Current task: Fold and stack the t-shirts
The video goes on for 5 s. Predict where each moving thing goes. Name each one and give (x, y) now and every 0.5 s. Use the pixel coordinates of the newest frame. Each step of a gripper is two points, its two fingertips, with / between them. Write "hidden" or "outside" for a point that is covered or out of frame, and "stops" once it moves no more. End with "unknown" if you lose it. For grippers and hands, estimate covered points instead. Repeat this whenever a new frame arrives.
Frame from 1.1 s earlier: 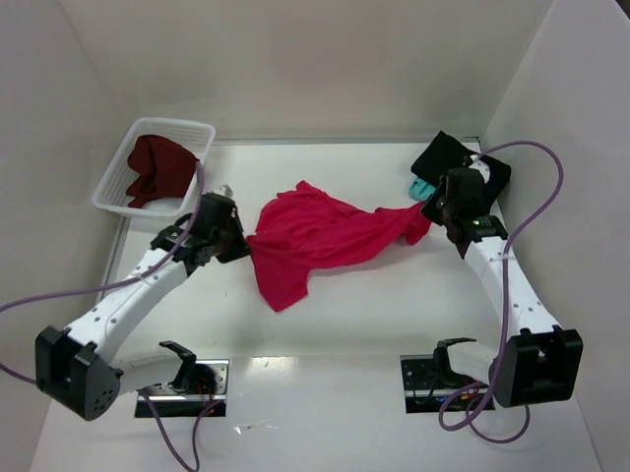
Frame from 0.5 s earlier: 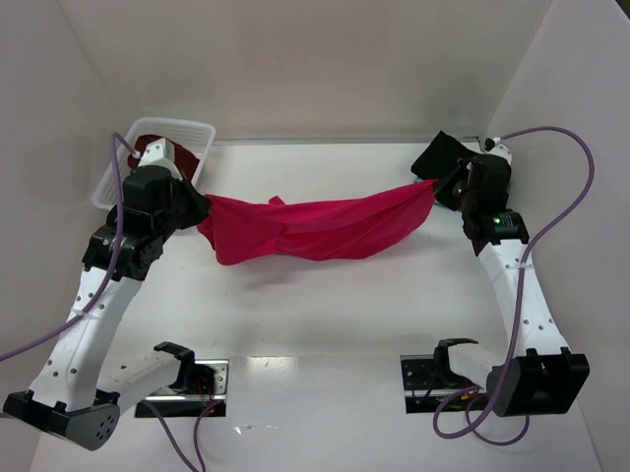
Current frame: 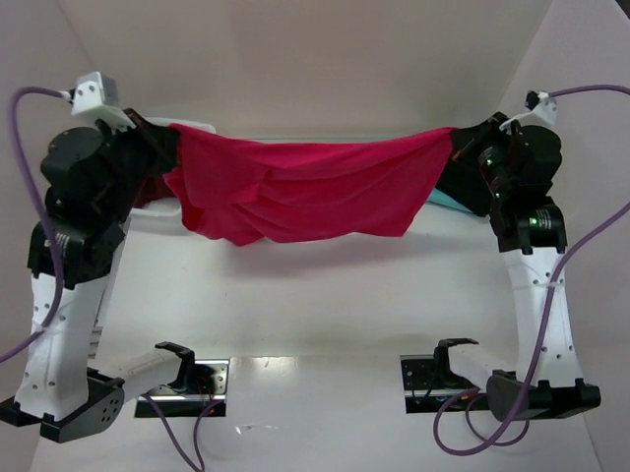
crimson t-shirt: (304, 185) (269, 199) (291, 241) (302, 259) (306, 264) (310, 269) stops
robot's left gripper: (175, 126)/(175, 126) (57, 137)/(57, 137) (112, 121)/(112, 121) (230, 188)/(230, 188) (240, 194)/(240, 194) (222, 175)/(242, 166) (233, 209)/(254, 202) (232, 235)/(250, 227) (235, 241)/(253, 234) (244, 239)/(245, 238) (238, 236)/(245, 234)
robot's right gripper: (455, 131)/(455, 131) (527, 142)/(527, 142) (495, 148)/(495, 148) (422, 204)/(422, 204) (410, 209)/(410, 209) (408, 195)/(408, 195) (410, 197)/(410, 197) (413, 204)/(413, 204) stops

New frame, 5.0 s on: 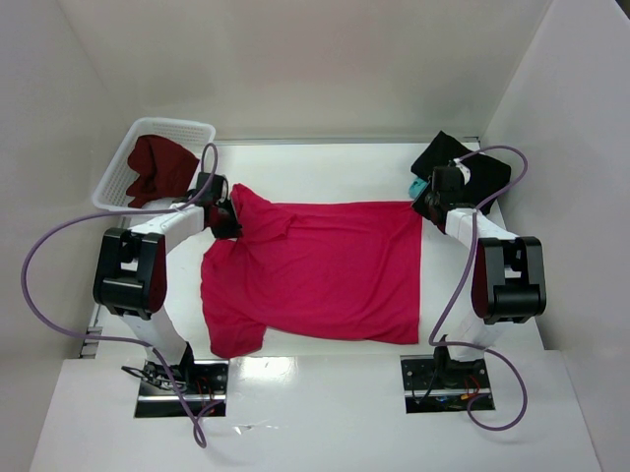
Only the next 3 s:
crimson t-shirt: (310, 269) (311, 254) (317, 190) (280, 214) (287, 288) (309, 275) (310, 256)
robot's left gripper: (241, 235)/(241, 235) (240, 222)/(240, 222) (213, 106)/(213, 106) (30, 141)/(30, 141) outside (206, 162)/(206, 162) (236, 172)/(236, 172)
robot's right gripper: (417, 205)/(417, 205) (418, 197)/(418, 197) (445, 113)/(445, 113) (527, 147)/(527, 147) (531, 177)/(531, 177) (427, 203)/(427, 203) (409, 217)/(409, 217)

